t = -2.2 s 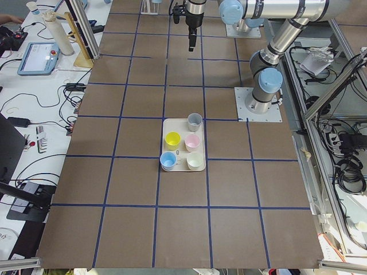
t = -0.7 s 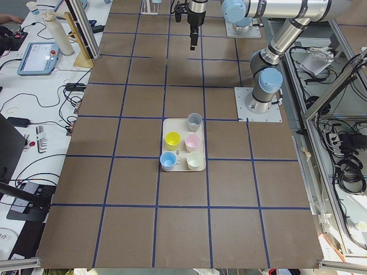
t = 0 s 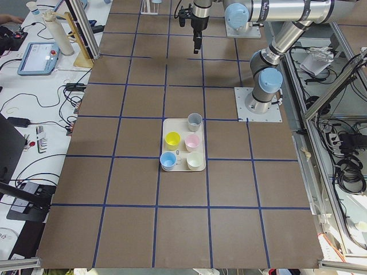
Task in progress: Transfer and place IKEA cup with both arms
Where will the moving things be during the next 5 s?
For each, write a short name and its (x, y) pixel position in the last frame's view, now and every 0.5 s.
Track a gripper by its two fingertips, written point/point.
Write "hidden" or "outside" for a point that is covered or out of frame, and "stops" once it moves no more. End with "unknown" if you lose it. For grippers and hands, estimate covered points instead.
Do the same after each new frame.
robot's left gripper: (196, 54)/(195, 43) (195, 53)/(194, 41) (195, 52)/(194, 41) (195, 51)/(194, 40) (195, 51)/(194, 40) (195, 52)/(194, 41) (196, 53)/(195, 42) (197, 55)/(196, 43) (198, 57)/(197, 45) (196, 57)/(195, 45) (189, 48)/(188, 32)

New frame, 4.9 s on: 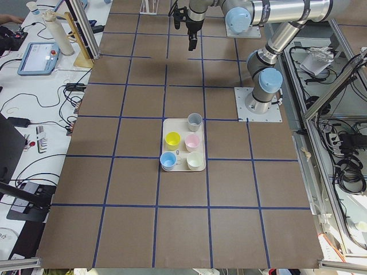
robot's left gripper: (190, 50)/(189, 35) (186, 33)/(183, 14) (184, 14)/outside (184, 5)/outside outside outside outside outside outside outside outside

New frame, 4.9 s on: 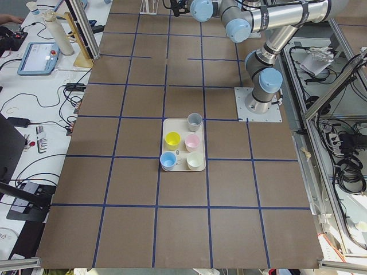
light blue plastic cup: (185, 5) (182, 23) (181, 49) (180, 75) (174, 92) (171, 103) (170, 111) (169, 119) (171, 122) stops
robot's left gripper: outside (178, 13)/(178, 12) (179, 43)/(179, 42) (183, 72)/(183, 71) (175, 88)/(175, 88) (172, 104)/(172, 104) (171, 112)/(171, 111) (171, 116)/(171, 116) (172, 118)/(172, 117) (172, 118)/(174, 110) (175, 103)/(176, 90)
robot's right gripper: outside outside outside/(185, 0) outside/(182, 2) outside outside outside outside stops

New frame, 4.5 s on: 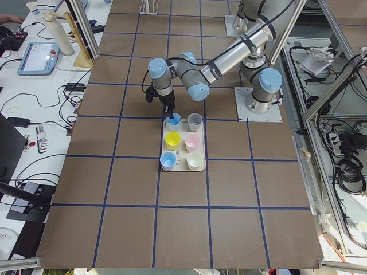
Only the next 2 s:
robot's left gripper: (172, 118)/(174, 110) (175, 103)/(176, 90) (180, 75)/(179, 61) (184, 55)/(184, 42) (187, 53)/(188, 40)

